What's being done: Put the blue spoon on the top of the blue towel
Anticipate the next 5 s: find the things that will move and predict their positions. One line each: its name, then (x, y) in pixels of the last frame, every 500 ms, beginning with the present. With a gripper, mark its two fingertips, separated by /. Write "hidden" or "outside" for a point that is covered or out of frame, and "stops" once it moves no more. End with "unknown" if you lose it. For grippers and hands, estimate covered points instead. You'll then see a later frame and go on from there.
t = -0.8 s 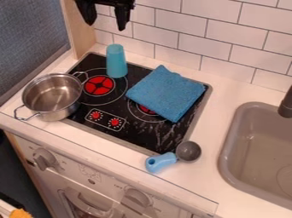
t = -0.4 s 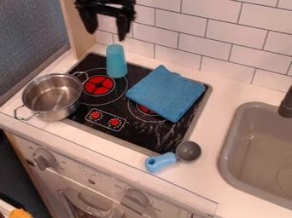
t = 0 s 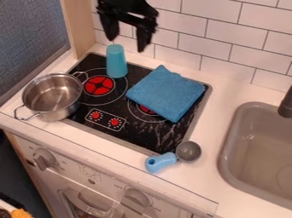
blue-handled spoon with gray bowl: (174, 157) (174, 157) (174, 157) (174, 157) (174, 157) (177, 154) (179, 150) (180, 140) (187, 91) (177, 69) (171, 73)
black robot gripper: (111, 41)/(141, 51) (134, 81)/(162, 102) (148, 113)/(175, 140) (149, 131)/(172, 159) (151, 150)/(170, 177) (154, 149)/(170, 173) (158, 149)/(170, 168) (161, 142)/(169, 158) (166, 91)/(174, 107) (159, 70)/(166, 83) (155, 74)/(162, 86)

